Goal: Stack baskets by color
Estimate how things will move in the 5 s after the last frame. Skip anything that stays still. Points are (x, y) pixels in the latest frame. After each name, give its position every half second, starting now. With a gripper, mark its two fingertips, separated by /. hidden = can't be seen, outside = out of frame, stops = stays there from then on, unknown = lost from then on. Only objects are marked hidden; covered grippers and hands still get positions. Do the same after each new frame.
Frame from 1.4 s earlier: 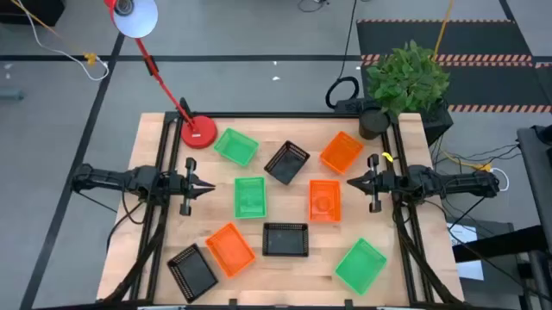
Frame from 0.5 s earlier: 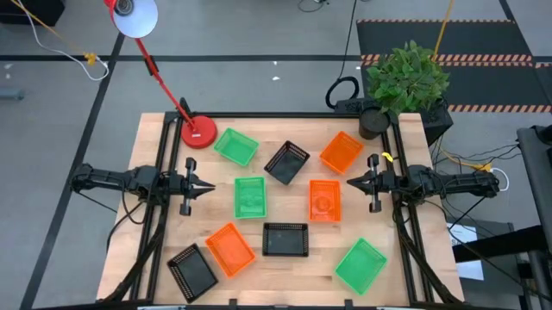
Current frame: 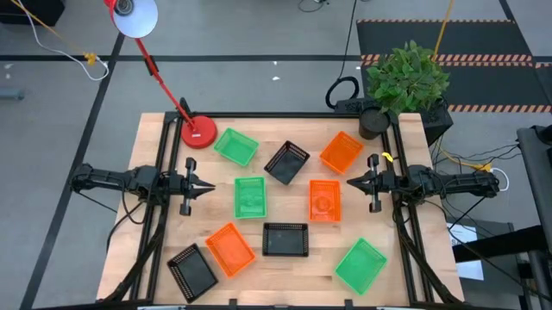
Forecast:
robot's left gripper: (215, 188)/(215, 190) (215, 188)/(215, 190) (215, 188)/(215, 190) (215, 188)/(215, 190) (215, 188)/(215, 190) (215, 188)/(215, 190) (215, 187)/(215, 190) (214, 186)/(214, 188) (214, 185)/(214, 187) (208, 176)/(208, 176) (213, 163)/(213, 163)
robot's right gripper: (347, 183)/(347, 183) (347, 183)/(347, 183) (347, 183)/(347, 183) (347, 183)/(347, 183) (347, 183)/(347, 183) (352, 177)/(352, 177) (352, 170)/(352, 170) (346, 161)/(346, 161) (335, 163)/(335, 163) stops

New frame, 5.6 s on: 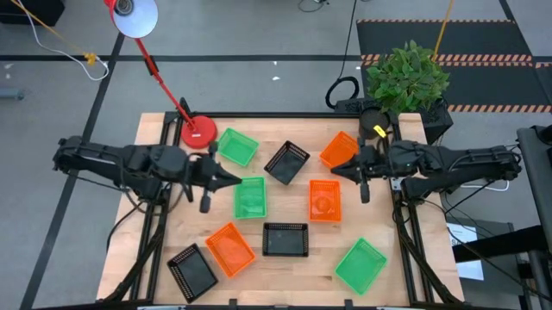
orange plastic basket: (342, 152) (342, 152) (342, 152) (342, 152) (342, 152) (342, 152) (342, 152) (342, 152) (342, 152) (335, 154) (324, 165)
robot's left gripper: (243, 181)/(243, 182) (258, 192)/(257, 193) stops
robot's right gripper: (330, 172)/(330, 172) (327, 176)/(327, 176) (317, 181)/(317, 181) (326, 165)/(326, 165) (330, 161)/(334, 155) (328, 165)/(334, 157) (327, 167)/(333, 160) (330, 165)/(333, 160) (334, 163)/(334, 162) (333, 163)/(334, 162) (326, 184)/(326, 184)

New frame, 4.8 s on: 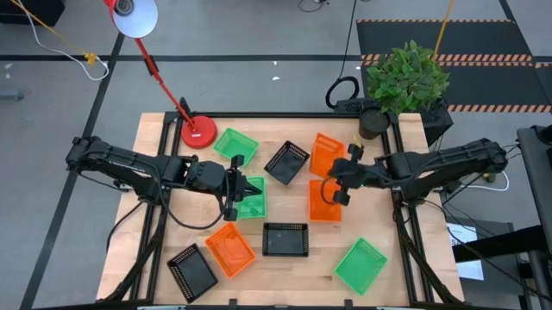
orange plastic basket: (327, 157) (319, 177) (324, 195) (327, 203) stops
robot's right gripper: (327, 174)/(327, 174) (324, 198)/(324, 198) (329, 215)/(329, 214) (334, 225)/(334, 225) (331, 221)/(331, 221) (330, 222)/(330, 221) (331, 217)/(331, 216) (328, 216)/(328, 216) (328, 215)/(328, 214) (327, 216)/(328, 213) (323, 220)/(324, 213)

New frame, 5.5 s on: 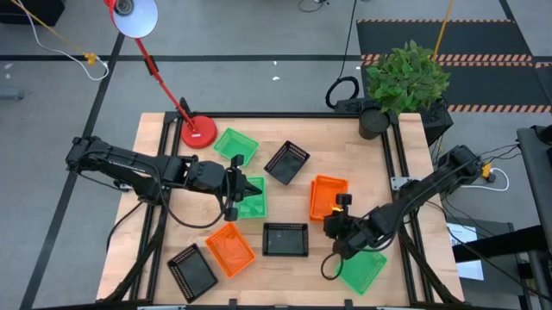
robot's left gripper: (262, 192)/(262, 193) (262, 192)/(262, 193) (262, 192)/(262, 193) (262, 192)/(262, 193) (262, 192)/(262, 193) (263, 191)/(263, 192) (269, 193)/(268, 194) (269, 187)/(269, 188) (255, 157)/(256, 160) (250, 153)/(259, 161) (245, 152)/(254, 160)
robot's right gripper: (323, 218)/(324, 216) (324, 216)/(324, 215) (323, 219)/(323, 216) (321, 224)/(322, 214) (331, 239)/(331, 233) (335, 231)/(335, 230) (338, 227)/(338, 227) (339, 229)/(339, 229) (341, 230)/(341, 230) (342, 229)/(342, 229) (340, 225)/(340, 225)

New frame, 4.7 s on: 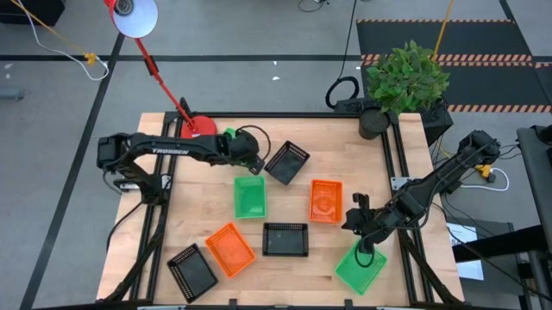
green plastic basket: (236, 146) (236, 146) (236, 146) (237, 147) (238, 147) (245, 159) (254, 178) (249, 197) (248, 196) stops
robot's left gripper: (246, 151)/(255, 158) (245, 151)/(254, 158) (246, 153)/(252, 159) (248, 156)/(249, 157) (245, 158)/(245, 159) (246, 166)/(246, 166) (249, 195)/(249, 195) (242, 217)/(242, 217) (241, 218)/(241, 218) (240, 211)/(240, 211) (242, 209)/(242, 210)

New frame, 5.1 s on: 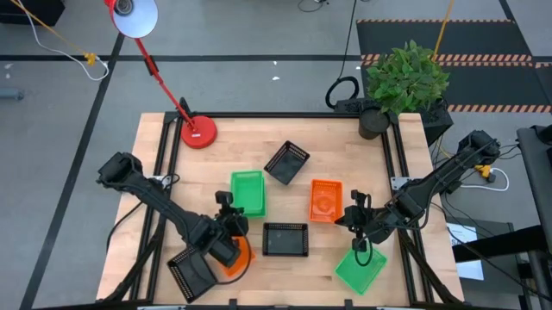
robot's left gripper: (243, 208)/(243, 209) (244, 208)/(244, 209) (245, 208)/(245, 209) (244, 209)/(244, 211) (243, 211)/(243, 215) (248, 209)/(248, 216) (252, 207)/(251, 216) (254, 212)/(252, 218) (253, 214)/(251, 219) (252, 210)/(251, 215) (254, 200)/(254, 206)
robot's right gripper: (335, 222)/(335, 222) (335, 222)/(335, 222) (335, 222)/(335, 222) (335, 222)/(335, 222) (335, 223)/(335, 223) (335, 224)/(335, 224) (336, 227)/(336, 227) (335, 228)/(335, 228) (335, 228)/(335, 228) (335, 228)/(335, 228) (324, 208)/(324, 208)

